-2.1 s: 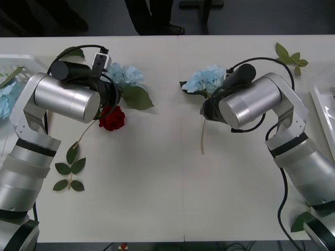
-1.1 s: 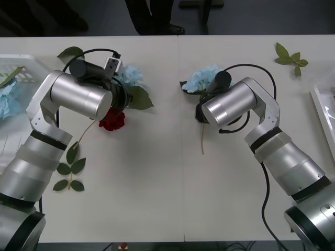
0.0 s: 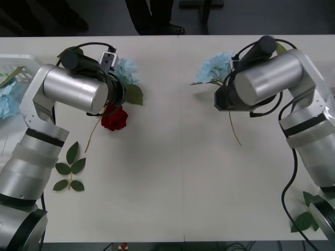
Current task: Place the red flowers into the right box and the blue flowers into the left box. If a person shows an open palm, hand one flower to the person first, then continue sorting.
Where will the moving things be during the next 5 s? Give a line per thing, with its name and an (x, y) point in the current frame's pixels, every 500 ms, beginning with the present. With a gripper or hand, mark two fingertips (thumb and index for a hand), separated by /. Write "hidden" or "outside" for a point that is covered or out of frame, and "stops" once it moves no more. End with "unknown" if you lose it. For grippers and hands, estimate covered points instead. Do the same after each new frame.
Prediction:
blue hydrangea flower: (116, 88) (115, 78) (115, 78) (58, 65) (1, 52) hidden (4, 107) (7, 107) (12, 116) (16, 128) (17, 132)
blue hydrangea flower: (221, 83) (232, 62) (233, 36) (231, 32) (228, 29) stops
robot's left gripper: (115, 91)/(115, 90) (112, 80)/(112, 80) (112, 80)/(111, 80) (58, 62)/(58, 62) outside outside outside (4, 103)/outside (26, 83)/(12, 72) (130, 91)/(119, 79) (209, 123)/(187, 97)
robot's right gripper: (227, 104)/(227, 104) (239, 90)/(239, 90) (234, 73)/(234, 73) (232, 68)/(232, 68) (223, 66)/(223, 66) stops

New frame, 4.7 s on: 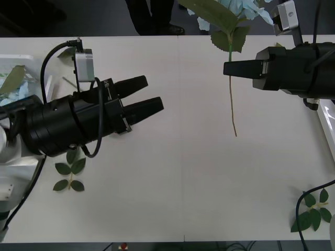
blue hydrangea flower: (228, 29) (228, 29) (229, 27) (229, 26) (227, 24) (215, 19) (157, 17) (57, 17) (5, 13) hidden hidden
robot's left gripper: (159, 101)/(146, 81) (220, 126)/(196, 101) (239, 107)/(215, 89) (253, 113)/(234, 98) (247, 105)/(247, 105) (248, 102)/(248, 102) (178, 84)/(178, 84) (56, 71)/(56, 71) outside outside outside
robot's right gripper: (223, 66)/(223, 66) (223, 66)/(223, 66) (223, 66)/(223, 66) (223, 66)/(223, 66) (223, 65)/(223, 65) (224, 64)/(223, 66) (225, 64)/(222, 67) (251, 69)/(254, 68) (288, 99)/(291, 80) (310, 105)/(313, 74) (310, 105)/(313, 75)

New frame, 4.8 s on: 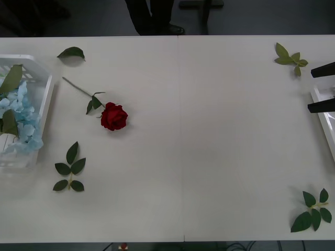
red rose: (104, 109) (104, 109) (104, 109) (104, 109) (104, 109) (104, 109) (104, 109) (104, 109) (105, 108) (106, 108) (111, 106)
robot's left gripper: outside outside (27, 69)/outside (44, 76)/(17, 61) (58, 90)/(40, 69) (61, 90)/(50, 66) (83, 96)/(76, 72) (93, 101)/(87, 78) (91, 112)/(83, 84) (98, 121)/(92, 95) (117, 117)/(112, 92)

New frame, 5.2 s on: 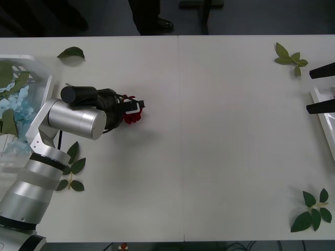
red rose: (115, 105) (116, 105) (115, 105) (122, 84) (133, 57) (149, 32) (171, 36) (193, 40) (207, 43) stops
robot's left gripper: (119, 113)/(116, 99) (122, 112)/(119, 98) (120, 109)/(120, 109) (123, 102)/(123, 101) (132, 47)/(131, 47) (161, 42)/(161, 41) (198, 57)/(198, 57) (213, 45)/(212, 45) stops
robot's right gripper: (309, 106)/(311, 76) (309, 106)/(311, 76) (309, 106)/(311, 76) (309, 106)/(311, 76) (309, 106)/(311, 76) (309, 106)/(311, 76) (308, 114)/(308, 83) (290, 116)/(290, 86) (260, 116)/(260, 93) (230, 116)/(232, 96) (225, 110)/(225, 106)

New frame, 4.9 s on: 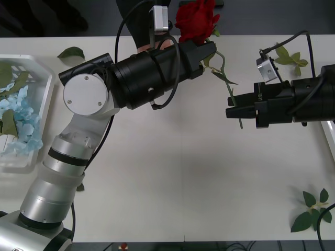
red rose: (207, 43) (208, 43) (213, 41) (259, 20) (259, 12) (246, 8) (245, 8) (244, 8) hidden hidden hidden
human hand: (140, 71)/(159, 85) (141, 71)/(159, 85) (141, 71)/(161, 86) (144, 71)/(163, 86) (186, 40)/(199, 53) (238, 0)/(244, 13) (245, 0)/(252, 8) (251, 0)/(259, 4) outside outside outside
robot's left gripper: (213, 44)/(213, 44) (215, 43)/(212, 44) (208, 65)/(188, 63) (178, 90)/(161, 82) (178, 90)/(161, 82) (178, 89)/(162, 82) (178, 89)/(162, 82) (178, 89)/(162, 82) (178, 89)/(162, 82) (157, 102)/(142, 84) (131, 87)/(121, 54)
robot's right gripper: (226, 111)/(227, 102) (223, 108)/(223, 108) (227, 106)/(227, 105) (260, 77)/(260, 76) (257, 34)/(257, 33) (234, 26)/(234, 26) (234, 26)/(235, 26) (221, 36)/(238, 25) (240, 61)/(254, 43) (302, 112)/(307, 84) (327, 121)/(327, 91)

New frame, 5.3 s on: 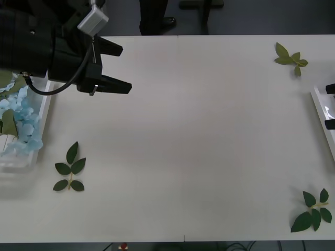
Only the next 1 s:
robot's left gripper: (128, 86)/(120, 53) (122, 92)/(117, 57) (122, 93)/(117, 58)

